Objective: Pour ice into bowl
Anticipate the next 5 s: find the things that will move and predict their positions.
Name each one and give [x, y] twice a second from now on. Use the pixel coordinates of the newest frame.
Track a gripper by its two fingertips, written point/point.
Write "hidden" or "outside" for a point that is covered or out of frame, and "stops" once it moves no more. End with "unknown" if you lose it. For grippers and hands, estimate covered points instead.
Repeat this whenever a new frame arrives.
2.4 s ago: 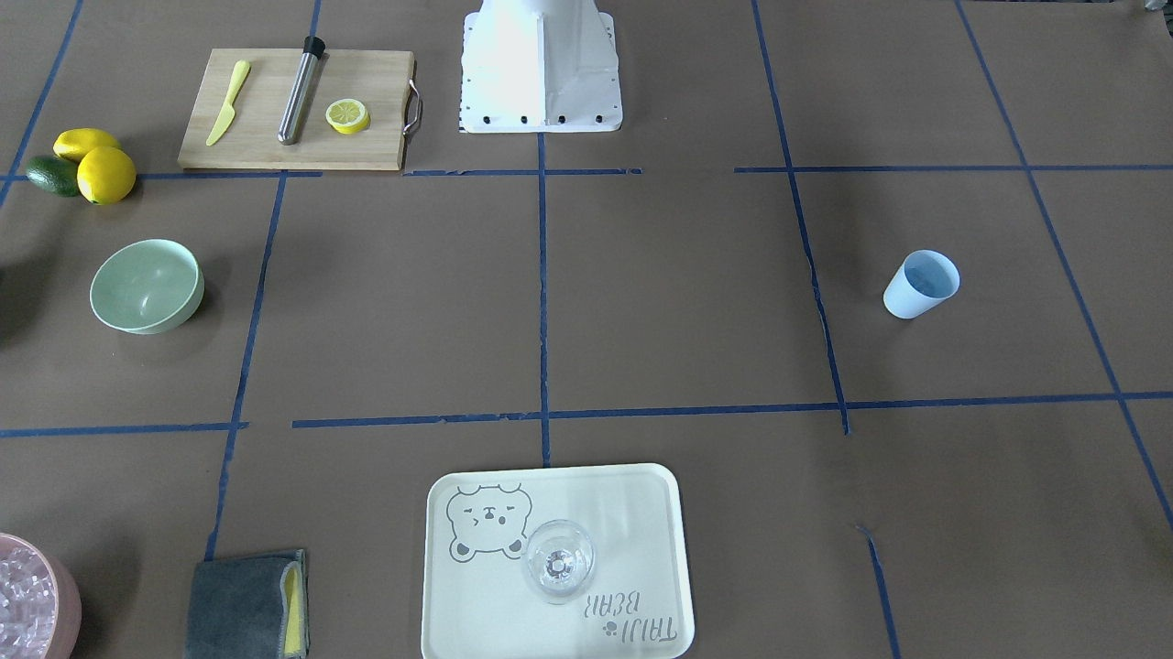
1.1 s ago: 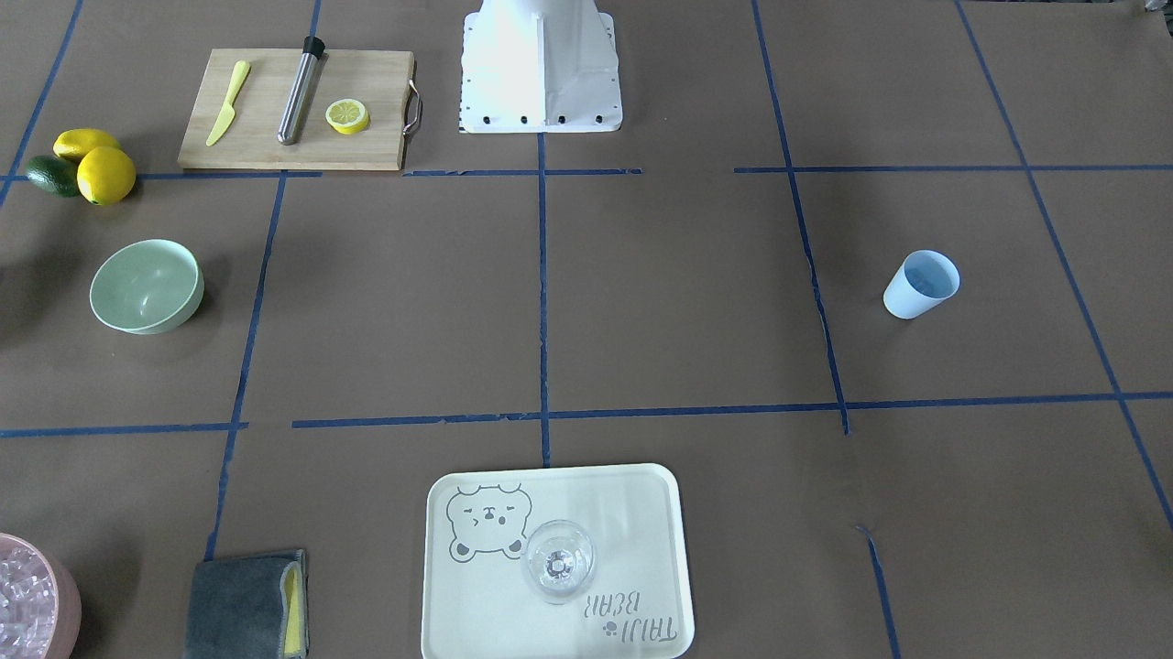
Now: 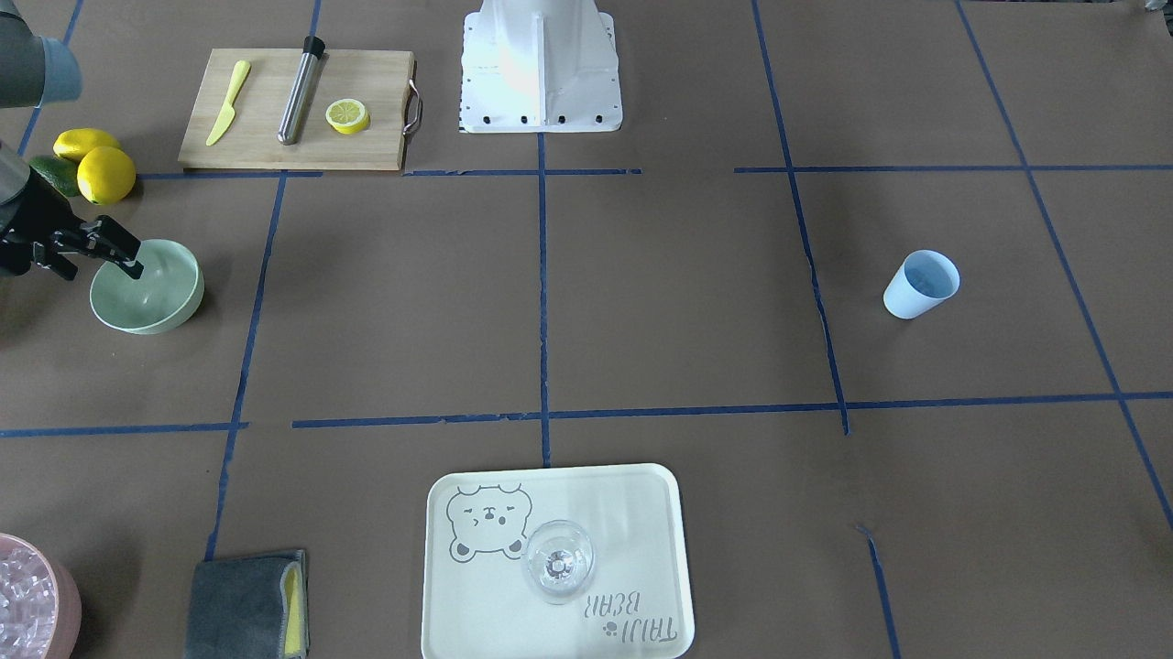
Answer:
green bowl: [147, 287] [173, 269] [200, 251] [327, 240] [525, 240] [559, 256] [594, 273] [625, 287] stops
robot's left gripper: outside outside outside outside outside outside outside [1134, 259]/[1065, 244] [999, 222]/[939, 214] [952, 220]/[897, 221] [938, 250]/[884, 254]
robot's right gripper: [137, 275]/[76, 277] [134, 278]/[98, 279] [141, 267]/[138, 267] [269, 253]/[267, 254] [503, 250]/[500, 250] [578, 279]/[575, 279] [586, 283]/[581, 283] [622, 276]/[565, 273] [592, 289]/[526, 284] [505, 307]/[438, 306] [463, 313]/[396, 314]

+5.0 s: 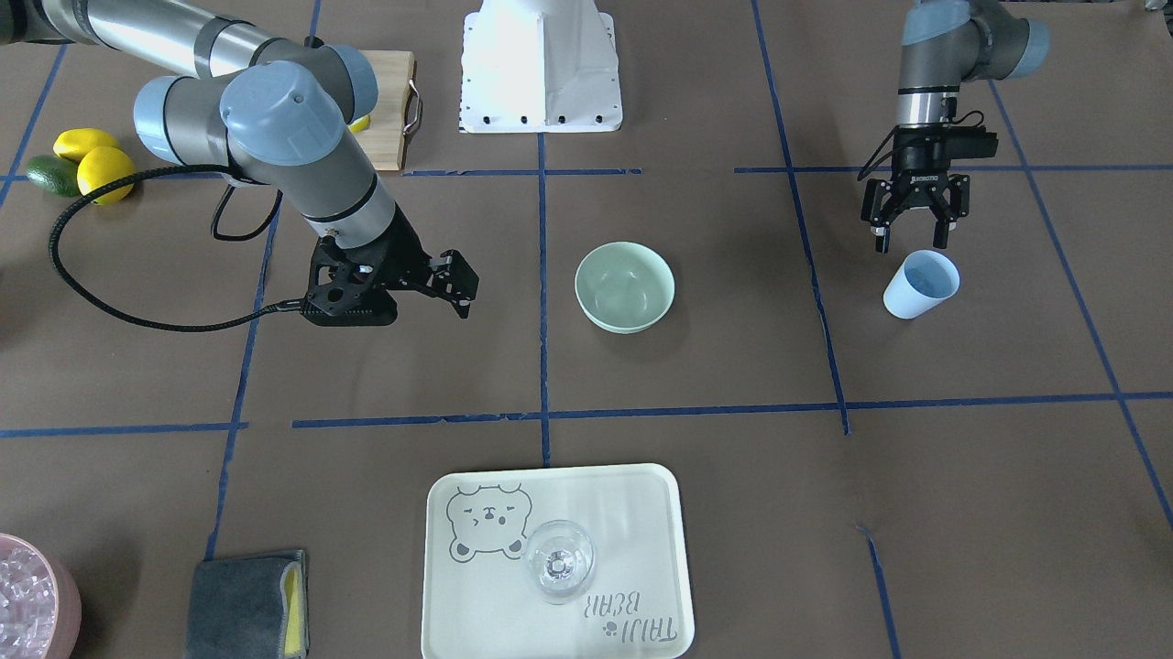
light blue cup: [922, 284] [922, 284] [922, 284] [922, 284] [921, 283] [918, 280] [914, 277] [872, 272] [813, 266] [758, 260] [704, 251]
robot's left gripper: [938, 249]/[883, 252] [947, 263]/[892, 268] [928, 281]/[872, 287] [940, 288]/[883, 295] [944, 291]/[890, 299] [941, 297]/[897, 303] [941, 297]/[894, 301] [902, 287]/[850, 289] [826, 285]/[774, 283] [778, 277]/[726, 273] [715, 267]/[664, 264]
robot's right gripper: [463, 313]/[396, 314] [459, 315]/[391, 315] [457, 315]/[390, 315] [458, 313]/[391, 314] [459, 313]/[391, 313] [459, 313]/[392, 313] [459, 313]/[392, 313] [457, 314]/[390, 314] [436, 317]/[369, 316] [414, 326]/[347, 324] [381, 340]/[313, 338]

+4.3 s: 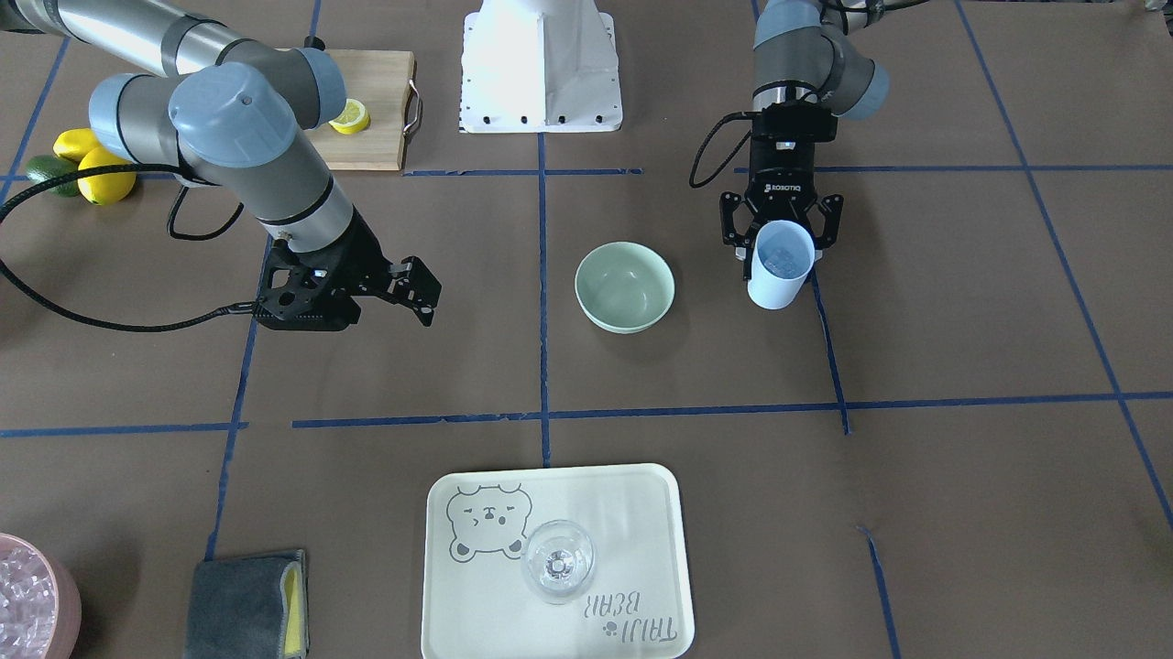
light blue cup: [781, 264] [727, 255] [676, 247] [675, 248] [675, 249] [679, 253] [685, 257] [695, 259] [702, 260] [716, 255] [732, 247]
clear ice cubes: hidden hidden [676, 247] hidden hidden hidden hidden hidden [619, 291] stops
robot's left gripper: [803, 283]/[751, 281] [738, 270]/[686, 267] [700, 267]/[650, 265] [696, 267]/[650, 273] [702, 259]/[662, 272] [698, 256]/[671, 271] [700, 261]/[690, 279] [701, 262]/[706, 278] [706, 262]/[718, 278] [707, 261]/[719, 277] [713, 255]/[724, 272]
robot's right gripper: [427, 321]/[360, 319] [393, 335]/[325, 334] [375, 342]/[306, 340] [371, 344]/[302, 342] stops

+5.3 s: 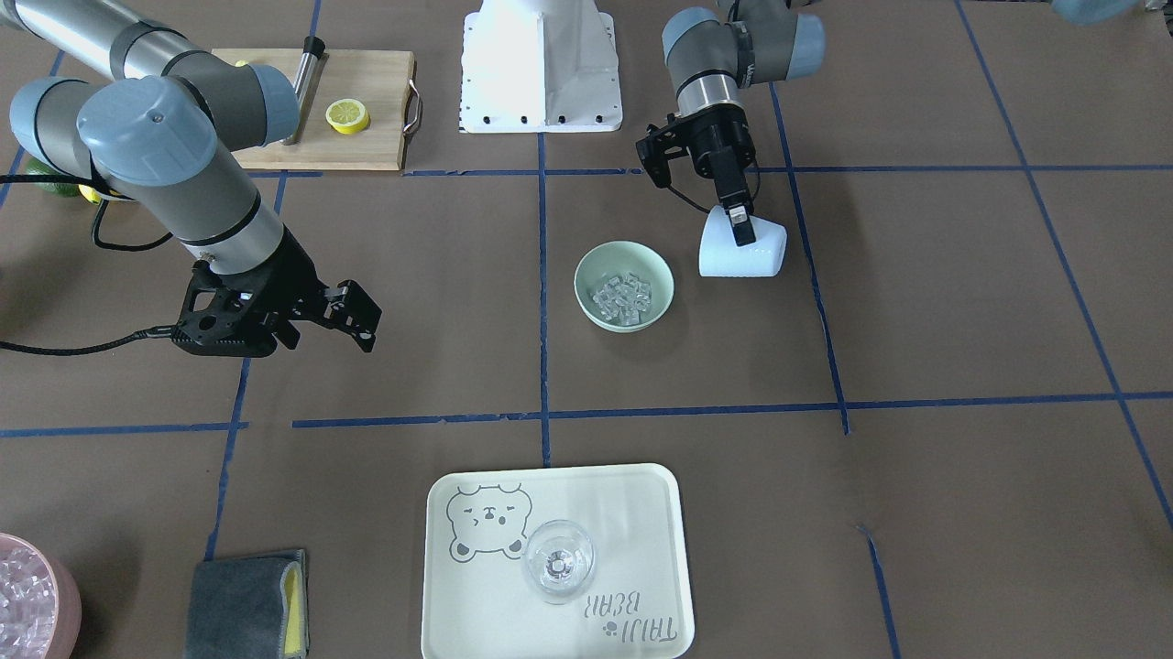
light blue cup: [740, 243] [866, 237] [990, 227] [1001, 228] [983, 232] [984, 236] [989, 241] [987, 245] [976, 250] [965, 255] [962, 255]
robot's left gripper: [746, 245]/[754, 263] [868, 237]/[865, 255] [1016, 227]/[997, 248] [1050, 229]/[1010, 248] [1012, 246]/[960, 251] [997, 253]/[945, 250] [1002, 259]/[956, 253] [1004, 262]/[960, 257] [997, 269]/[953, 264] [977, 272]/[935, 266] [974, 273]/[933, 266]

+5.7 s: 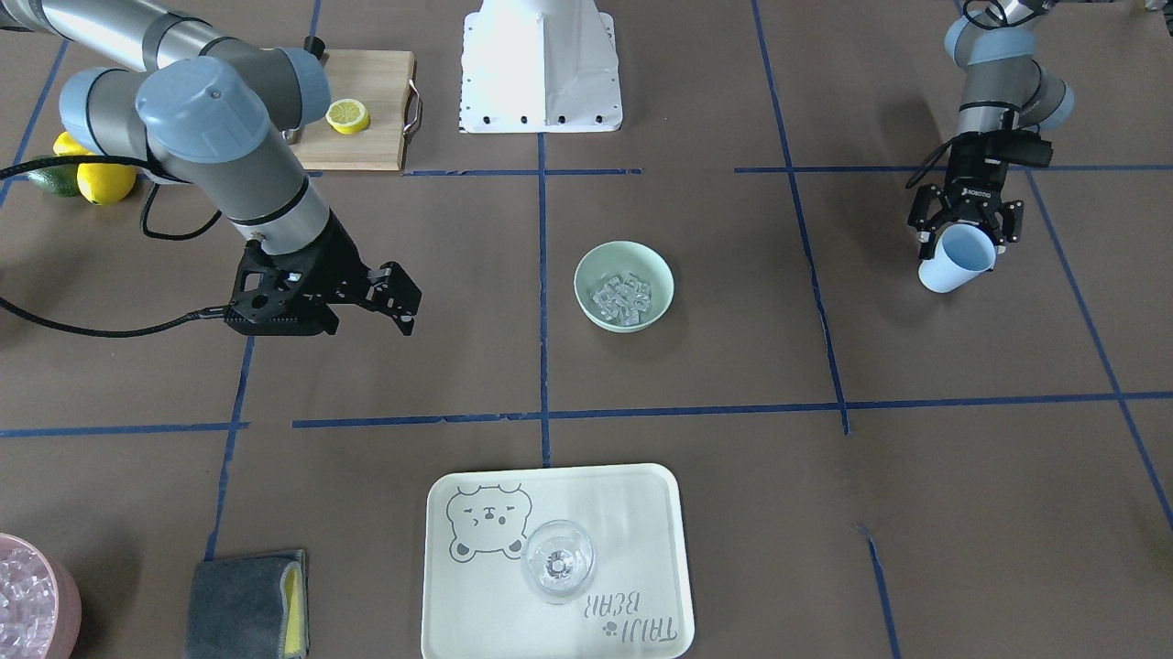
green bowl: [625, 287] [625, 287] [625, 287] [625, 287] [625, 287] [625, 287] [628, 287] [632, 287] [630, 285] [628, 283] [541, 287]
clear ice cubes: [621, 300] [621, 300] [621, 300] [621, 300] [621, 300] [621, 300] [624, 300] [628, 300] [627, 298] [626, 296] [543, 298]
robot's left gripper: [984, 271]/[926, 261] [979, 268]/[922, 256] [983, 257]/[926, 243] [991, 235]/[935, 220] [977, 206]/[926, 186] [967, 171]/[921, 148] [965, 142]/[921, 116] [953, 142]/[911, 115] [949, 171]/[903, 147] [1004, 226]/[945, 204] [1122, 280]/[1040, 261]
robot's right gripper: [405, 331]/[336, 331] [444, 313]/[376, 312] [466, 301]/[399, 302] [474, 298]/[408, 298] [511, 283]/[446, 285] [594, 276]/[532, 276] [617, 294]/[555, 292] [601, 294]/[575, 294] [593, 289]/[590, 289] [587, 289]/[584, 289] [517, 304]/[513, 305]

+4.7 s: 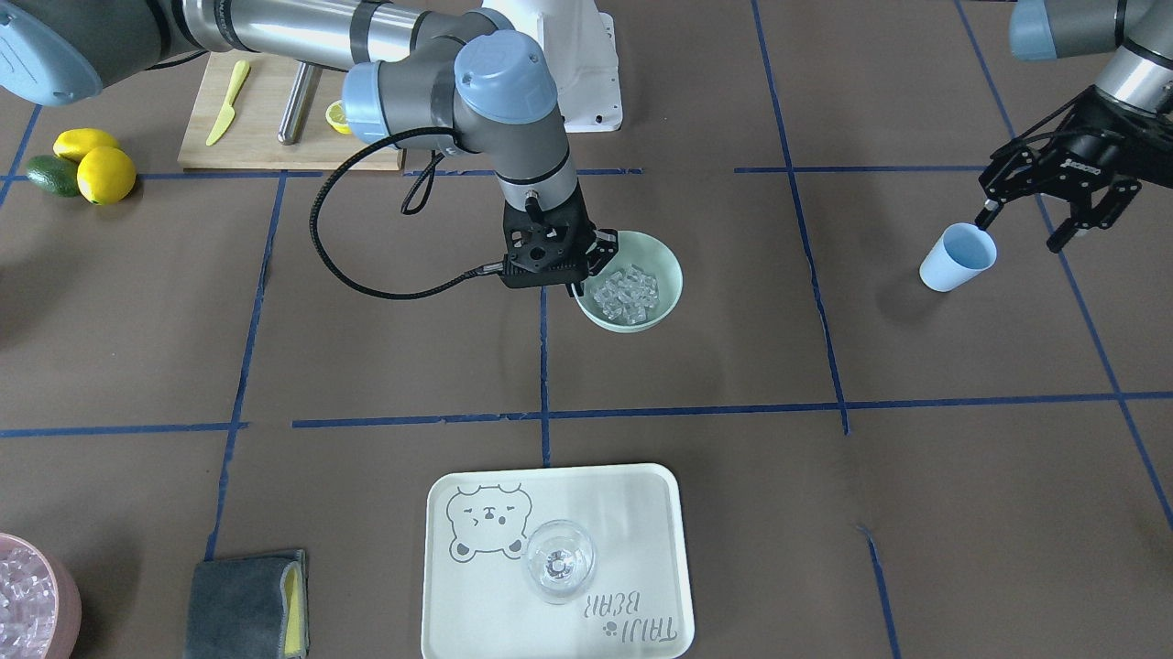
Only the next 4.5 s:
green bowl: [627, 282] [484, 290] [341, 298] [198, 305] [146, 307] [98, 309] [86, 309] stops
clear ice cubes: [625, 295] [489, 301] [352, 307] [216, 313] [166, 313] [120, 313] [108, 313] stops
robot's left gripper: [1050, 249]/[982, 228] [1169, 290]/[1079, 271] outside/[1135, 273] outside outside outside outside outside outside outside
robot's right gripper: [577, 292]/[574, 293] [443, 315]/[439, 315] [279, 323]/[275, 323] [150, 319]/[146, 320] [70, 322]/[67, 323] [47, 316]/[36, 318] [10, 309]/outside outside outside outside

